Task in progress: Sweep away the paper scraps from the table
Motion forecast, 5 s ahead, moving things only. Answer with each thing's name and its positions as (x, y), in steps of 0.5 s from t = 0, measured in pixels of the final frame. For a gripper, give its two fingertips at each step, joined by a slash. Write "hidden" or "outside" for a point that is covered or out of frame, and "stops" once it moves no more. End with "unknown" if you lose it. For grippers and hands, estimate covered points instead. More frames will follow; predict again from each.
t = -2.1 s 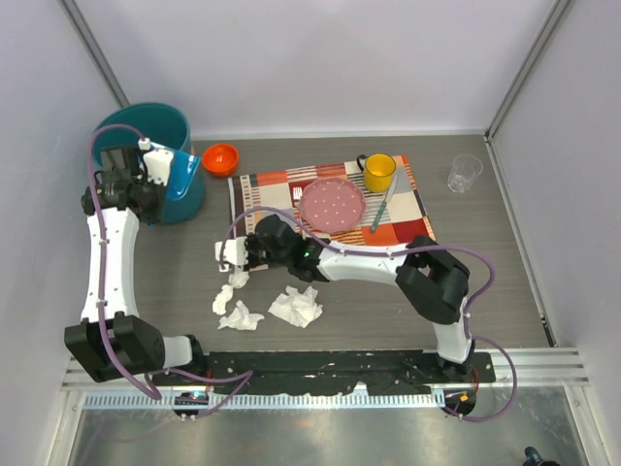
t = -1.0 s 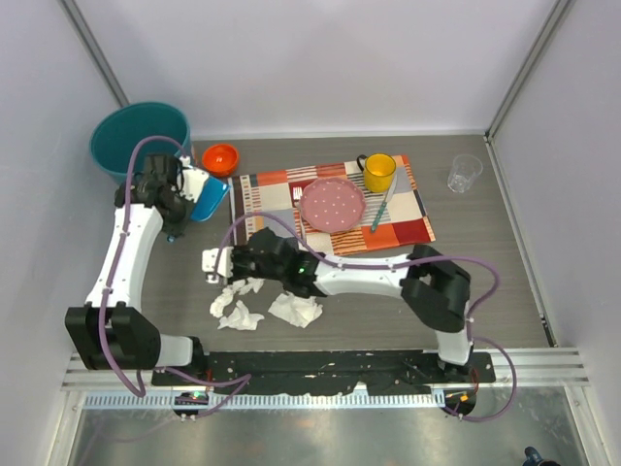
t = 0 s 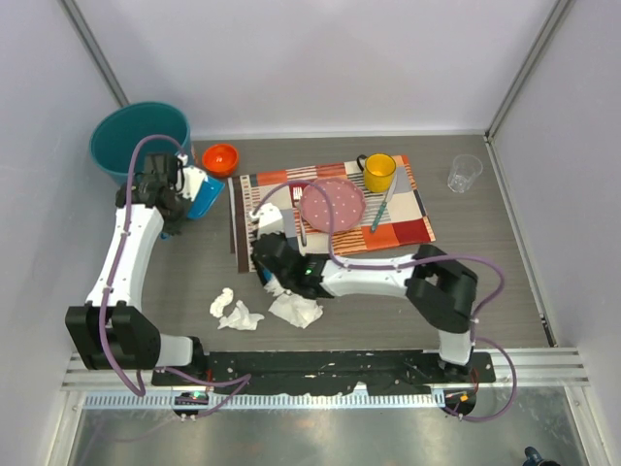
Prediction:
blue dustpan: (200, 197) (246, 237) (264, 294) (270, 296) (269, 295) (279, 266) (271, 237) (231, 169) (177, 123) (124, 117) (92, 98)
blue hand brush: (266, 273) (305, 268) hidden hidden (296, 280) (309, 256) (361, 234) (372, 240) (370, 245) (368, 249) (364, 252)
large crumpled paper scrap: (296, 309) (320, 317) stops
small crumpled paper scrap: (274, 286) (316, 287) (316, 284) (314, 285) (277, 294) (274, 276) (270, 242) (229, 174) (176, 130) (128, 123) hidden
small crumpled paper scrap: hidden hidden (333, 282) (327, 286) (289, 287) (285, 265) (281, 229) (235, 158) (180, 113) (128, 106) hidden
robot's left gripper: (170, 230)/(171, 230) (213, 259)/(213, 260) (225, 298)/(225, 299) (233, 299)/(233, 300) (231, 299)/(231, 300) (241, 286)/(242, 287) (241, 257)/(242, 258) (208, 205)/(210, 205) (167, 165)/(168, 166) (114, 159)/(115, 159) (75, 139)/(76, 140)
robot's right gripper: (262, 243)/(264, 242) (306, 244)/(308, 243) (355, 237)/(357, 236) (339, 252)/(342, 251) (288, 250)/(290, 250) (313, 234)/(315, 233) (373, 213)/(376, 213) (380, 222)/(383, 221) (377, 226)/(380, 225) (374, 229)/(377, 229) (370, 231)/(373, 231)

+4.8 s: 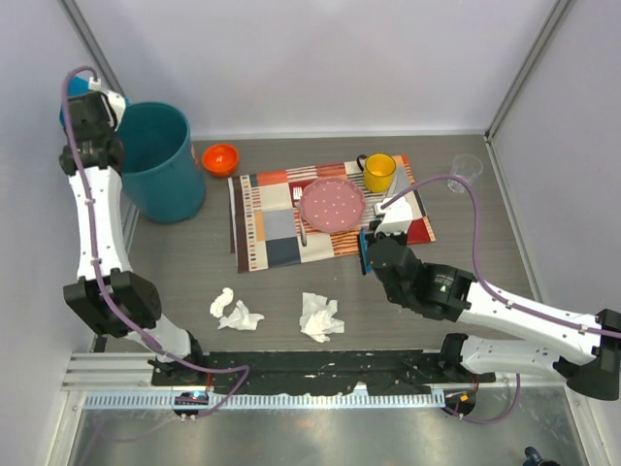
blue dustpan: (87, 101) (100, 94) (86, 84) (100, 97) (119, 110) (207, 170) (234, 235) (219, 290) (235, 292) (255, 294) (267, 293)
blue hand brush: (366, 251) (362, 253) (289, 268) (212, 299) (243, 300) (305, 298) (326, 281) hidden hidden (287, 278) (295, 273)
small twisted paper scrap: (222, 302) (222, 302) (222, 302) (224, 301) (244, 289) (268, 278) (270, 278) (270, 278) (272, 278) (258, 290) (268, 290)
medium crumpled paper scrap: (241, 317) (241, 317) (241, 317) (243, 317) (269, 311) (328, 312) (328, 295) (330, 291) (314, 294) (279, 298) (284, 296)
large crumpled paper scrap: (320, 317) (320, 317) (320, 317) (320, 317) (320, 317) (332, 326) (338, 323) (339, 323) (330, 328) (320, 327) (319, 327)
robot's left gripper: (80, 156)/(82, 157) (67, 125)/(68, 126) (61, 118)/(62, 119) (86, 152)/(88, 152) (98, 165)/(100, 166) (172, 201)/(173, 202) (199, 253)/(200, 254) (177, 299)/(178, 300) (196, 291)/(197, 293) (215, 294)/(215, 295) (226, 301)/(226, 303)
robot's right gripper: (371, 231)/(374, 230) (367, 232)/(369, 232) (337, 232)/(340, 232) (208, 273)/(210, 272) (236, 280)/(238, 279) (310, 275)/(312, 274) (323, 250)/(325, 249) (369, 246)/(372, 245) (335, 257)/(337, 257) (283, 252)/(286, 251) (287, 247)/(290, 246)

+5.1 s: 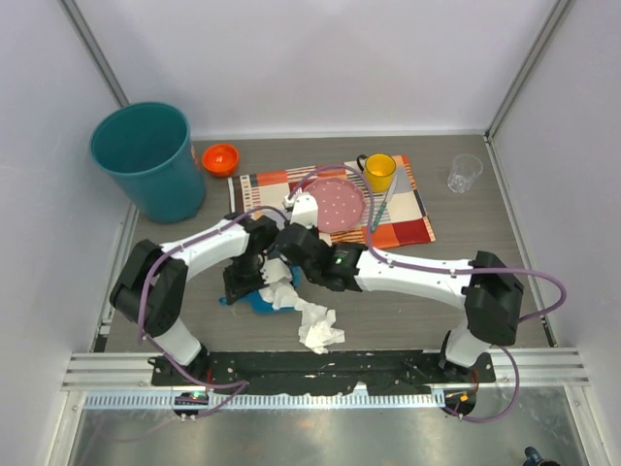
blue dustpan: (269, 293) (285, 282) (285, 232) (235, 145) (170, 93) (101, 94) (114, 92) (104, 78) (112, 78) (189, 156) (255, 232)
blue hand brush: (296, 272) (317, 255) (358, 233) (366, 247) (369, 253) (370, 256) (368, 259) (364, 262) (296, 331) (321, 316) (339, 307)
small twisted paper scrap: (270, 290) (285, 281) (283, 232) (230, 153) (169, 103) hidden hidden hidden hidden hidden hidden
medium crumpled paper scrap: (285, 295) (302, 283) (296, 229) (239, 149) (177, 98) (134, 127) (165, 150) hidden hidden hidden hidden
large crumpled paper scrap: (319, 327) (319, 327) (319, 327) (319, 327) (319, 327) (319, 327) (319, 327) (319, 327) (319, 327) hidden (356, 300)
robot's left gripper: (231, 302)/(231, 303) (253, 297)/(253, 298) (258, 256)/(258, 257) (221, 186)/(222, 186) (170, 139)/(171, 140) (87, 151)/(88, 152) (76, 113)/(77, 114) (63, 99)/(64, 100) (82, 127)/(84, 128) (142, 186)/(144, 187) (216, 255)/(216, 256)
robot's right gripper: (291, 243)/(293, 242) (323, 224)/(326, 223) (369, 211)/(372, 211) (375, 217)/(378, 217) (376, 222)/(379, 222) (376, 226)/(379, 226) (372, 229)/(375, 229) (367, 230)/(370, 230) (295, 306)/(296, 304) (304, 309)/(305, 306) (326, 283)/(328, 281)

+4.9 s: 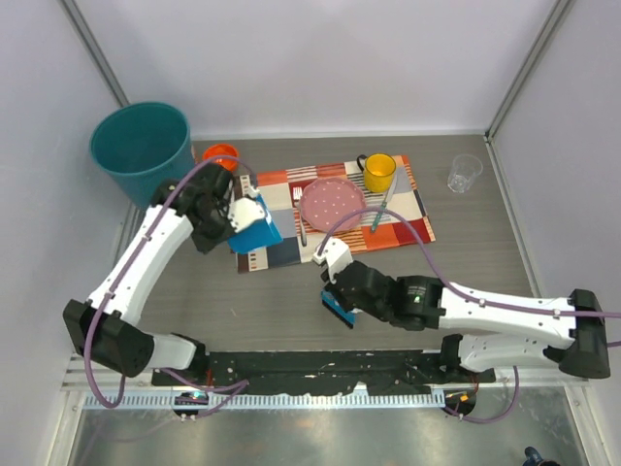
blue dustpan: (252, 227) (275, 277) (292, 308) (296, 304) (295, 283) (293, 245) (235, 142) (134, 96) (109, 92) (97, 76) (174, 100)
blue hand brush: (339, 307) hidden (376, 296) (337, 291) (330, 278) (369, 255) (375, 259) (376, 262) stops
large crumpled paper scrap: (356, 301) (352, 294) (350, 291) (313, 299) (302, 285) (299, 245) (234, 145) (139, 109) (113, 98) hidden hidden
robot's left gripper: (210, 247)/(211, 248) (238, 297)/(238, 299) (254, 312)/(255, 314) (260, 309)/(260, 310) (260, 299)/(260, 300) (261, 269)/(262, 270) (217, 186)/(219, 186) (128, 140)/(129, 140) (83, 129)/(85, 130) (60, 101)/(60, 102) (151, 134)/(152, 135)
robot's right gripper: (329, 286)/(331, 284) (378, 251)/(381, 250) (380, 265)/(383, 265) (328, 265)/(331, 265) (327, 257)/(330, 256) (383, 233)/(386, 233) (387, 236)/(390, 236) (386, 238)/(389, 238) (379, 241)/(382, 241) stops

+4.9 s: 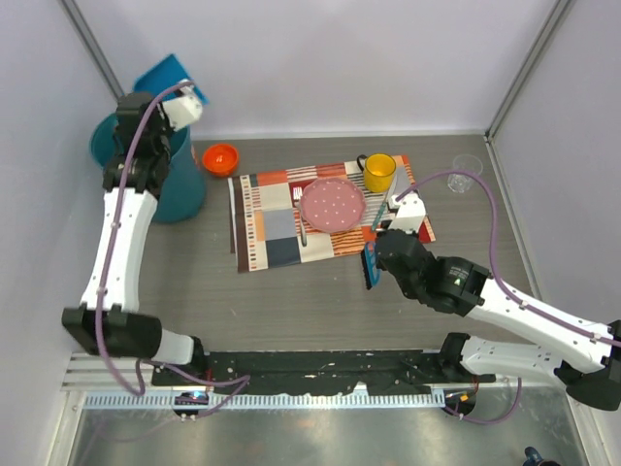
blue dustpan: (165, 85) (251, 225) (287, 301) (287, 313) (287, 313) (287, 313) (282, 317) stops
blue hand brush: (372, 264) (368, 261) (364, 258) (353, 263) (330, 291) (326, 274) (313, 306) (317, 311) (322, 313) stops
robot's left gripper: (128, 121)/(129, 122) (231, 268)/(232, 269) (248, 312)/(248, 313) (253, 286)/(254, 319) (211, 238)/(237, 260) (205, 240)/(234, 257) (205, 239)/(234, 256) (204, 239)/(234, 256) (200, 237)/(230, 252) (199, 238)/(232, 242) (203, 236)/(235, 240)
robot's right gripper: (379, 240)/(382, 240) (374, 234)/(377, 234) (366, 232)/(368, 231) (354, 234)/(357, 232) (307, 288)/(309, 286) (313, 272)/(315, 271) (329, 284)/(331, 284) (332, 282)/(346, 284) (357, 262)/(387, 264) (433, 228)/(465, 239) (439, 238)/(471, 250)

